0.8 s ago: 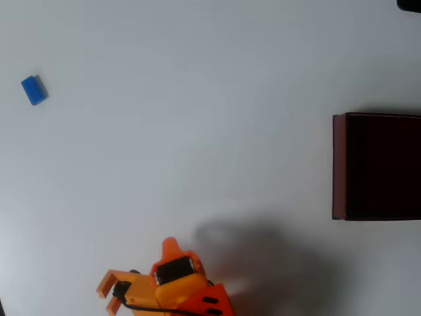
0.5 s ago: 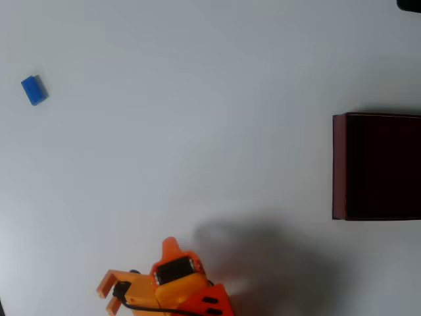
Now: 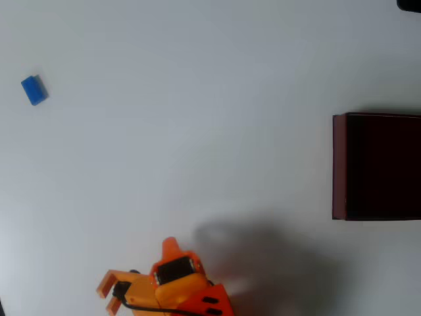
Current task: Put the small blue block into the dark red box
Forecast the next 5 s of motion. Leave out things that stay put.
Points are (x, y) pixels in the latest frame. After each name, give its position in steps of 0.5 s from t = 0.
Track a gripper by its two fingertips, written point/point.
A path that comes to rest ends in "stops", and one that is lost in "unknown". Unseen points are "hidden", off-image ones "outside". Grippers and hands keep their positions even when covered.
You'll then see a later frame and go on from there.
gripper: (174, 245)/(174, 245) (170, 245)/(170, 245) (156, 241)/(166, 230) (104, 212)/(124, 200) (58, 169)/(78, 156) (34, 143)/(56, 129) (11, 126)/(33, 112) (10, 109)/(33, 94) (22, 101)/(44, 86) (25, 102)/(47, 87) (25, 102)/(41, 92)

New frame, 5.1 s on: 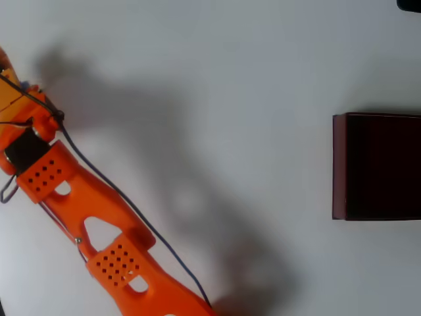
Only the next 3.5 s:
small blue block: (30, 94) hidden hidden hidden hidden hidden (373, 177) (373, 177)
gripper: (23, 102)/(30, 97) (42, 106)/(48, 102) (174, 99)/(181, 92) (340, 202)/(349, 199) (380, 192)/(388, 190) (362, 177)/(378, 171) (288, 193)/(294, 188) (176, 237)/(176, 237)

